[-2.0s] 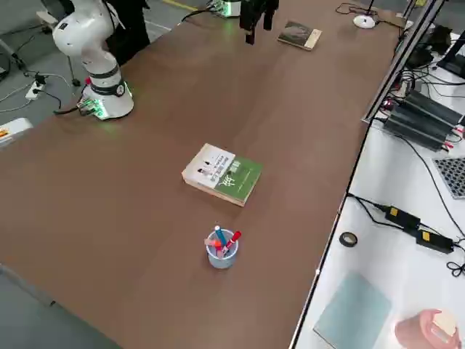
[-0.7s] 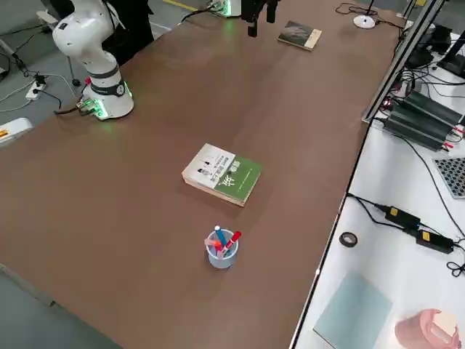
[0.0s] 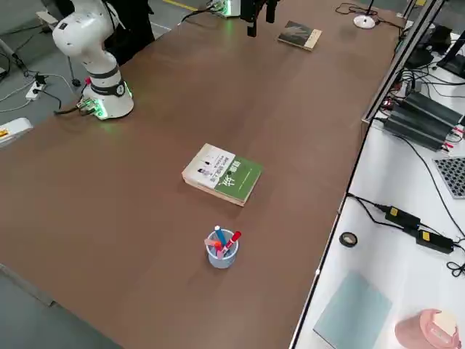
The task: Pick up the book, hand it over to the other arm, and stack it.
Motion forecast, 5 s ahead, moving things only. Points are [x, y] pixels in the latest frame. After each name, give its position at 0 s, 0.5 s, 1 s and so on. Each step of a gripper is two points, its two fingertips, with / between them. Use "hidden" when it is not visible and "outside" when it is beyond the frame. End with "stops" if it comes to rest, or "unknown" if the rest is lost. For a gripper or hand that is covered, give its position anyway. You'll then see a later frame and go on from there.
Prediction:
robot's left gripper: outside outside outside outside [314, 3]/[318, 7] [310, 11]/[313, 15] [307, 16]/[310, 20] [306, 16]/[310, 21] [305, 19]/[308, 25] stops
robot's right gripper: [252, 35]/[269, 22] [252, 35]/[269, 22] [251, 35]/[268, 22] [250, 36]/[266, 23] [249, 36]/[266, 23] [249, 36]/[266, 23] [248, 36]/[265, 24] [246, 37]/[262, 24] [241, 37]/[258, 25] stops

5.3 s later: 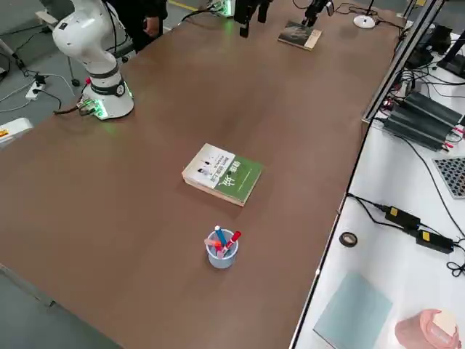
dark book with beige band: [299, 35] [299, 35] [299, 35] [299, 35] [299, 35] [299, 35] [300, 35] [300, 35] [300, 36] [300, 36] [304, 27]

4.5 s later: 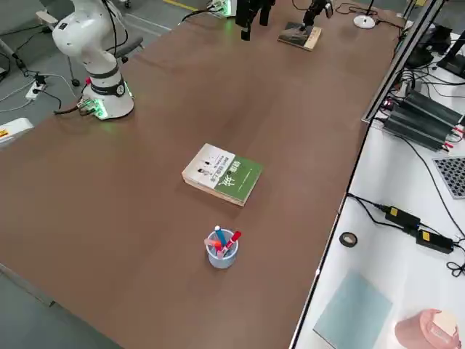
dark book with beige band: [300, 36] [304, 27] [309, 18] [313, 9] [319, 2] [317, 1] [314, 1] [312, 1] [304, 4] [295, 6] [287, 9]
robot's left gripper: [303, 28]/[303, 29] [303, 26]/[304, 27] [309, 14]/[309, 16] outside outside outside outside outside outside outside outside
robot's right gripper: [246, 39]/[263, 25] [246, 39]/[263, 25] [246, 39]/[263, 25] [246, 39]/[263, 25] [246, 39]/[263, 25] [246, 39]/[263, 25] [250, 36]/[266, 21] [255, 29]/[272, 10] [256, 30]/[273, 5] [254, 45]/[268, 18] [257, 47]/[266, 19]

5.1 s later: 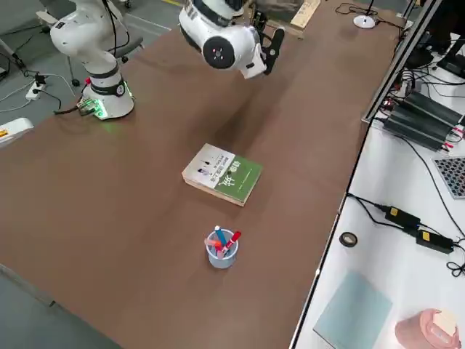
dark book with beige band: [285, 9] [277, 15] [269, 20] [262, 25] [261, 27] [261, 28] [262, 29] [262, 29] [262, 30] stops
robot's left gripper: outside [283, 2]/[282, 6] [278, 7]/[277, 11] [271, 8]/[271, 12] [271, 12]/[270, 16] stops
robot's right gripper: [257, 47]/[266, 20] [252, 53]/[259, 28] [243, 56]/[247, 32] [240, 58]/[245, 35] [237, 54]/[241, 32] [237, 52]/[241, 31] [240, 48]/[243, 27] [244, 42]/[248, 21] [246, 38]/[249, 22] [248, 32]/[249, 27] [247, 31]/[248, 28]

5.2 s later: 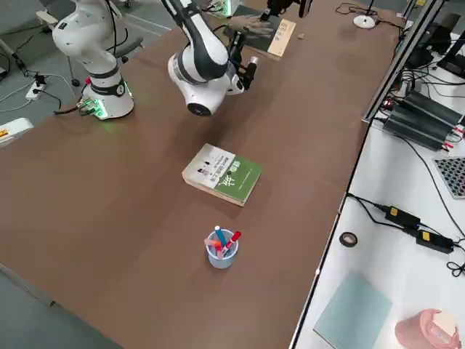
dark book with beige band: [259, 33] [252, 46] [246, 58] [234, 75] [225, 91] [220, 104] [216, 118] [216, 132] [216, 146] [217, 157] [220, 162]
robot's left gripper: [270, 15]/[269, 19] [273, 9]/[272, 19] [278, 0]/[276, 20] [291, 12]/[294, 28] [313, 11]/[318, 18] outside/[330, 0] outside outside outside outside outside
robot's right gripper: [245, 32]/[246, 29] [236, 47]/[237, 43] [231, 55]/[232, 51] [221, 68]/[223, 64] [210, 89]/[211, 86] [208, 102]/[209, 98] [202, 119]/[203, 115] [200, 138]/[201, 134] [201, 147]/[202, 143] [203, 154]/[204, 150] [205, 160]/[206, 156]

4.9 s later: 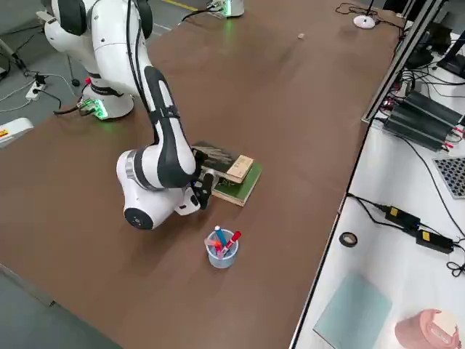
dark book with beige band: [220, 161] [221, 166] [223, 168] [225, 169] stops
robot's right gripper: [205, 158]/[205, 155] [206, 163]/[207, 159] [209, 166]/[209, 162] [210, 167]/[211, 163] [212, 167]/[213, 163] stops

